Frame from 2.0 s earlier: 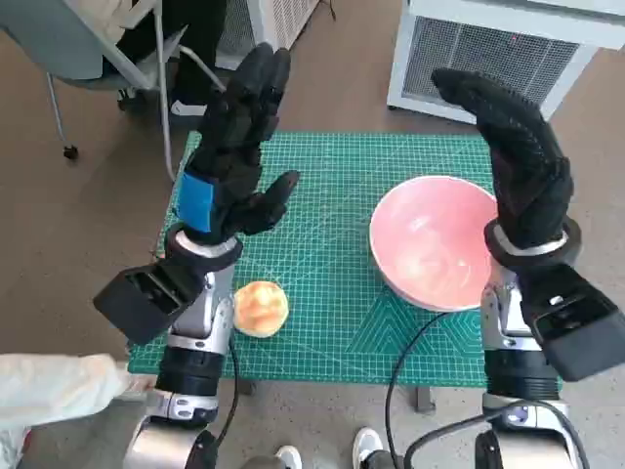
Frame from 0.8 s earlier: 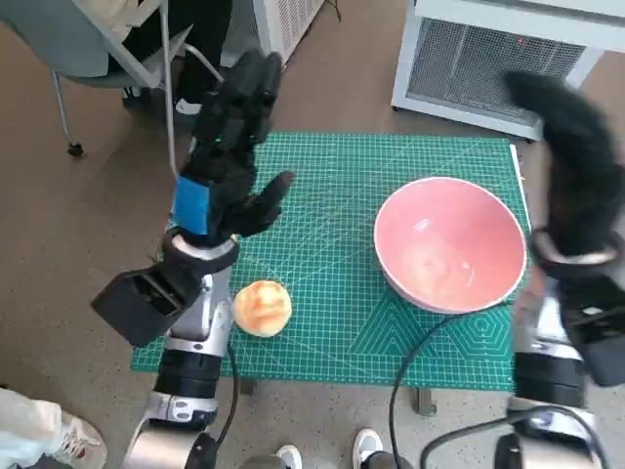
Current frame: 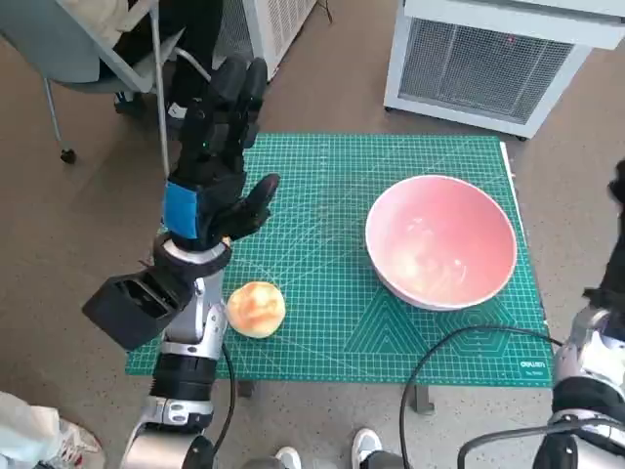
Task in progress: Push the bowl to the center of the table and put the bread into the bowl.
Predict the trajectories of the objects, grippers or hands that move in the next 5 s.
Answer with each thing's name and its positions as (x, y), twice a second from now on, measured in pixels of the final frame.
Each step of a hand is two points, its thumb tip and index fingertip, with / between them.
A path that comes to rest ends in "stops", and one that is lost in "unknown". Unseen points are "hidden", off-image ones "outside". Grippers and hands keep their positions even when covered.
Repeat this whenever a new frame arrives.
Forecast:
pink bowl: (444, 242) (444, 242) (444, 242) (416, 230) (380, 225) (359, 222) stops
left robot hand: (275, 177)/(260, 62) (264, 181)/(244, 68) (252, 186)/(228, 74) (231, 196)/(200, 85) (216, 200)/(182, 94) (207, 203)/(172, 100) (189, 216)/(170, 117) (151, 242)/(162, 159) (161, 253)/(175, 178) (182, 261)/(195, 191) (203, 269)/(214, 204)
right robot hand: (623, 191)/(619, 166) (600, 196)/(576, 178) (575, 202)/(533, 191) (542, 186)/(500, 176) (509, 161)/(467, 155) (493, 133)/(451, 130) (529, 97)/(482, 89) (528, 110)/(445, 58) (513, 121)/(429, 64) (496, 131)/(419, 79) (478, 142)/(409, 94)

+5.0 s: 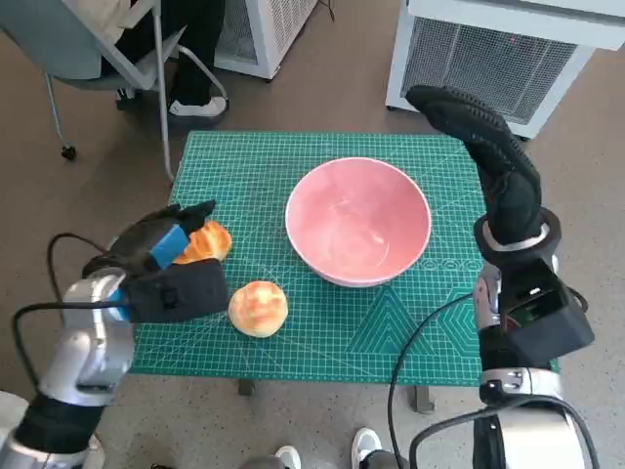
oblong ridged bread: (195, 254) (194, 253) (193, 252) (192, 242) (193, 195) (193, 149) (260, 154) (344, 172) (340, 226) (346, 215) (353, 241)
left robot hand: (203, 269)/(214, 204) (205, 266)/(214, 207) (207, 262)/(213, 210) (209, 252)/(214, 202) (213, 213)/(218, 154) (218, 173)/(223, 105) (277, 180)/(296, 119) (351, 198)/(387, 149) (340, 237)/(381, 206) (336, 236)/(386, 167) (280, 255)/(317, 179)
right robot hand: (478, 142)/(409, 94) (479, 142)/(411, 95) (480, 142)/(412, 95) (481, 143)/(413, 96) (481, 144)/(413, 97) (481, 144)/(412, 98) (483, 146)/(415, 101) (486, 149)/(419, 104) (494, 151)/(433, 104) (505, 150)/(444, 101) (508, 153)/(449, 106)

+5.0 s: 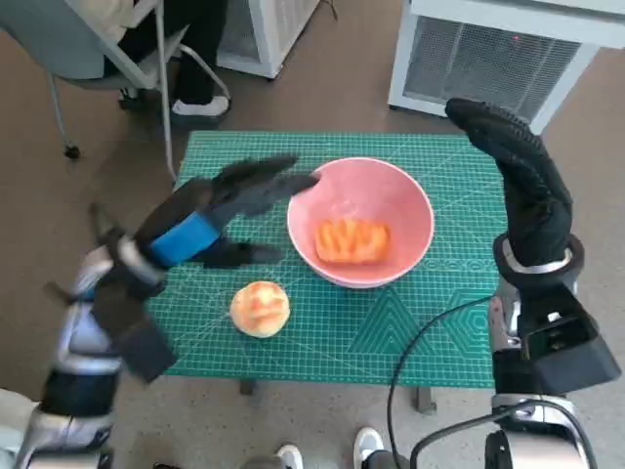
round bread bun: (260, 309) (260, 309) (260, 309) (260, 309) (260, 309) (248, 288) (253, 204) (307, 159) (344, 180) (331, 204) (362, 203)
left robot hand: (280, 255)/(317, 179) (240, 303)/(283, 243) (248, 312)/(290, 256) (256, 320)/(297, 269) (261, 320)/(296, 281) (247, 299)/(270, 272) (253, 226)/(273, 195) (307, 183)/(327, 155) (353, 193)/(381, 156) (360, 208)/(402, 136) (346, 164)/(341, 57)
right robot hand: (508, 153)/(449, 106) (510, 153)/(451, 105) (507, 154)/(448, 107) (505, 155)/(444, 109) (507, 156)/(446, 108) (507, 157)/(446, 111) (507, 158)/(446, 112) (505, 159)/(445, 113) (508, 158)/(449, 112) (520, 154)/(464, 105) (525, 146)/(470, 95)

